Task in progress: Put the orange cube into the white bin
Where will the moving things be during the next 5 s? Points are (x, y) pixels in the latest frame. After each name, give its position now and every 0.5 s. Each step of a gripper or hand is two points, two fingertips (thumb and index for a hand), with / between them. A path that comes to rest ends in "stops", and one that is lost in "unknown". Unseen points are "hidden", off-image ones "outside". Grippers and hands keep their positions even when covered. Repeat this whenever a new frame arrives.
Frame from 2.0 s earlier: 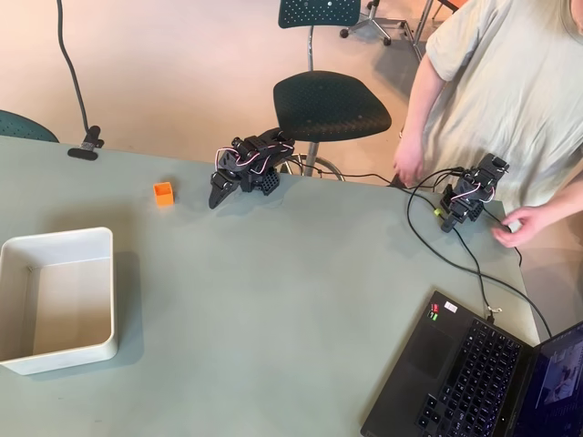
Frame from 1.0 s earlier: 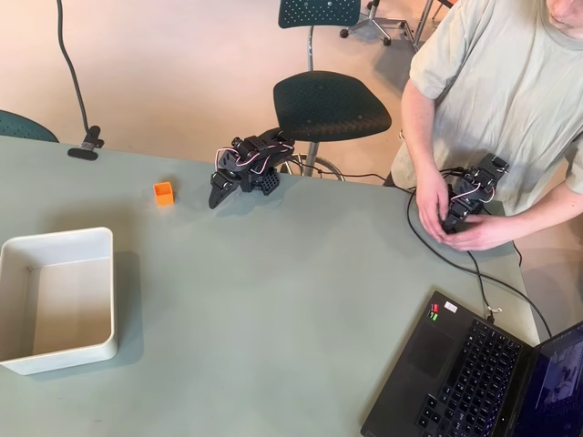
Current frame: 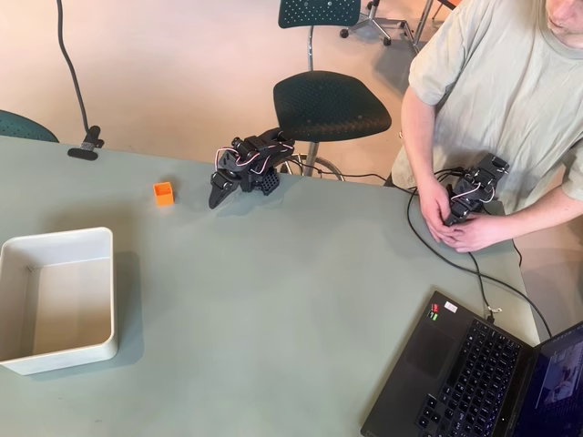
left gripper: (210, 208)/(213, 208) (205, 199)/(207, 201) (188, 165)/(190, 167) (168, 145)/(174, 147) (149, 160)/(177, 165) (138, 174)/(179, 179) (139, 185)/(182, 187) (140, 193)/(183, 192) stops
right gripper: (446, 225)/(455, 225) (454, 211)/(461, 215) (456, 182)/(463, 190) (437, 172)/(448, 184) (411, 186)/(425, 198) (393, 199)/(408, 209) (384, 210)/(400, 217) (379, 218)/(395, 222) (377, 221)/(394, 224) (375, 220)/(391, 224) (374, 217)/(389, 222)
hand on the left: (446, 219)/(452, 238) (456, 203)/(466, 223) (468, 165)/(476, 188) (442, 167)/(449, 188) (418, 181)/(422, 202) (400, 194)/(402, 214) (390, 205)/(393, 224) (383, 213)/(388, 231) (382, 215)/(390, 234) (379, 214)/(389, 234) (378, 212)/(388, 232)
hand on the right: (468, 217)/(444, 231) (467, 211)/(444, 223) (466, 185)/(445, 191) (455, 179)/(432, 188) (442, 184)/(422, 198) (430, 191)/(413, 208) (422, 199)/(406, 216) (417, 204)/(402, 220) (415, 206)/(401, 220) stops

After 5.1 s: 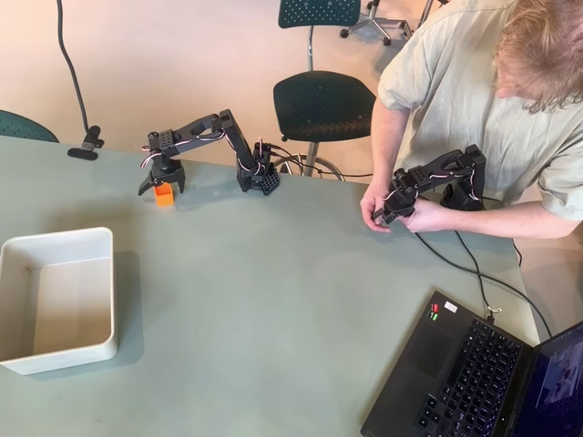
orange cube: (163, 194) (163, 194) (163, 194) (164, 194) (166, 194) (166, 194) (166, 195) (166, 195) (158, 197) (139, 197) (117, 196)
left gripper: (138, 194)/(181, 192) (142, 198)/(184, 194) (144, 198)/(185, 192) (148, 196)/(183, 191) (153, 197)/(179, 191) (153, 196)/(178, 191) (154, 195)/(176, 191) (154, 194)/(175, 190) (146, 196)/(167, 192) (126, 195)/(147, 192) (103, 191)/(125, 192)
right gripper: (373, 217)/(389, 222) (373, 219)/(389, 224) (373, 217)/(388, 221) (374, 216)/(388, 220) (375, 218)/(389, 221) (377, 217)/(390, 221) (379, 216)/(390, 221) (381, 216)/(391, 220) (381, 217)/(393, 222) (384, 218)/(396, 222) (393, 221)/(404, 226)
hand on the left: (378, 212)/(387, 231) (378, 214)/(389, 234) (377, 212)/(389, 230) (377, 211)/(389, 228) (378, 212)/(388, 229) (379, 212)/(390, 230) (380, 212)/(392, 230) (382, 211)/(394, 230) (383, 212)/(396, 232) (386, 213)/(402, 234) (396, 215)/(409, 239)
hand on the right: (412, 202)/(397, 218) (411, 204)/(397, 220) (410, 202)/(396, 217) (410, 202)/(395, 217) (409, 204)/(394, 220) (409, 204)/(394, 221) (408, 205)/(394, 222) (408, 205)/(394, 223) (410, 207)/(394, 225) (413, 210)/(397, 227) (418, 218)/(397, 234)

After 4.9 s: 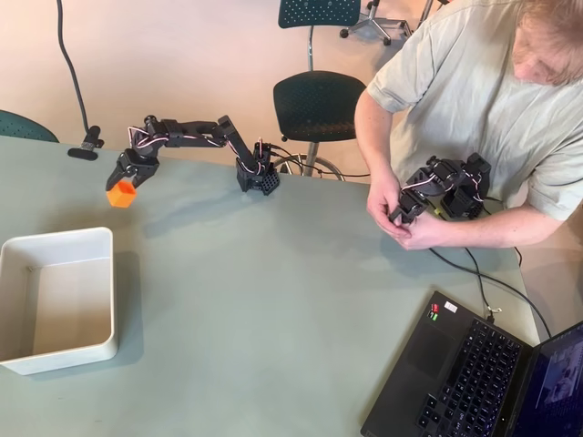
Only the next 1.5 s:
orange cube: (121, 194) (102, 205) (92, 223) (82, 241)
left gripper: (107, 189)/(128, 190) (87, 198)/(109, 201) (77, 215)/(100, 219) (68, 232)/(90, 238)
right gripper: (391, 218)/(403, 224) (400, 229)/(410, 236) (398, 246)/(407, 252) (395, 262)/(404, 268)
hand on the left: (394, 213)/(408, 237) (403, 223)/(414, 248) (399, 236)/(409, 263) (394, 249)/(404, 279)
hand on the right: (418, 214)/(399, 230) (420, 233)/(391, 248) (414, 253)/(383, 264) (407, 272)/(375, 281)

